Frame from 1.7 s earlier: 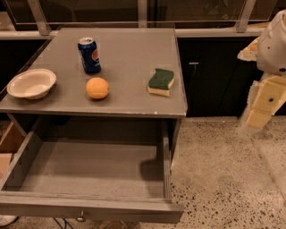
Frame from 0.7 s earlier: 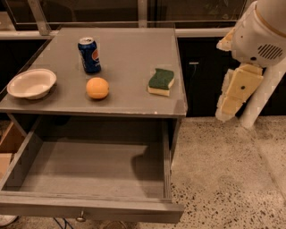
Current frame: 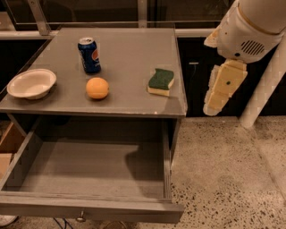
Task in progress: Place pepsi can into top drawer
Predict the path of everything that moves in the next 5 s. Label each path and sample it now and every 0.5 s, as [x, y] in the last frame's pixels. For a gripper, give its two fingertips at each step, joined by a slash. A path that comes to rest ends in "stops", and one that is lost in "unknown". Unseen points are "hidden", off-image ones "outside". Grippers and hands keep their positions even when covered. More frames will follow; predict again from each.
robot gripper: [208, 113]/[205, 43] [183, 106]/[188, 41] [165, 100]/[174, 40] [149, 92]/[162, 37] [133, 78]/[148, 25] [127, 74]/[142, 24] [113, 71]/[129, 24] [99, 70]/[118, 26] [96, 72]/[114, 28] [85, 75]/[104, 32] [76, 75]/[96, 33]

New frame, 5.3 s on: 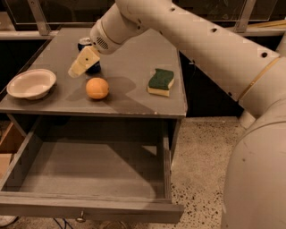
blue pepsi can: [89, 55] [89, 55] [89, 55] [89, 55] [89, 55] [89, 55] [89, 55] [85, 58] [80, 60] stops
robot gripper: [71, 74]/[92, 33] [72, 70]/[93, 31] [72, 67]/[94, 29] [71, 67]/[94, 30] [71, 69]/[92, 33] [69, 69]/[91, 34] [65, 68]/[88, 36] [67, 65]/[85, 43] [70, 61]/[80, 49] stops

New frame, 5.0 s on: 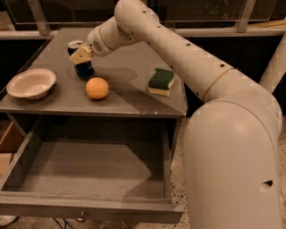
blue pepsi can: [81, 59] [82, 47] [82, 44] [89, 42] [95, 45] [101, 49] [106, 54] [115, 65] [117, 73] [118, 84] [118, 102]
robot gripper: [71, 60]/[80, 48] [72, 48]/[82, 36] [72, 44]/[82, 32] [79, 42]/[88, 30] [85, 45]/[94, 32] [90, 49]/[99, 35] [95, 53]/[104, 39] [102, 65]/[112, 49] [104, 73]/[113, 56] [104, 84]/[115, 67] [104, 103]/[116, 86]

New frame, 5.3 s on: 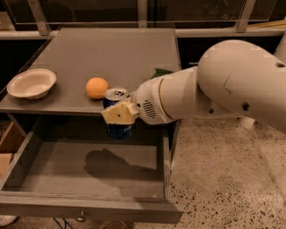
blue pepsi can: [118, 114] [115, 117] [114, 120] [113, 123] [111, 131] [111, 134] [110, 136] [108, 140] [105, 143] [103, 148] [104, 151]
robot gripper: [104, 116]/[116, 99] [101, 119]/[115, 103] [99, 121]/[115, 106] [98, 123]/[115, 110] [97, 131]/[115, 118] [98, 134]/[117, 122] [97, 136]/[118, 126] [95, 139]/[117, 129] [92, 142]/[116, 133] [91, 146]/[116, 138] [92, 148]/[117, 140]

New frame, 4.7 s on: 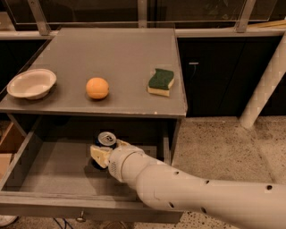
blue pepsi can: [104, 151] [103, 152] [102, 155] [101, 158] [101, 159] [102, 159] [102, 158] [103, 154] [102, 151] [101, 155] [100, 160]
robot gripper: [92, 148]/[117, 140] [91, 149]/[117, 142] [91, 153]/[116, 145] [89, 156]/[115, 149] [89, 157]/[115, 150] [89, 155]/[116, 150] [90, 154]/[117, 150] [91, 149]/[118, 145] [91, 146]/[117, 141] [89, 150]/[115, 146] [87, 156]/[114, 152]

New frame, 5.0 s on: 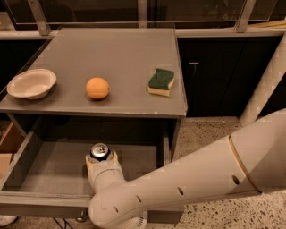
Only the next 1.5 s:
robot gripper: [87, 156]/[114, 152] [85, 157]/[113, 152] [82, 159]/[113, 152] [80, 160]/[112, 153]

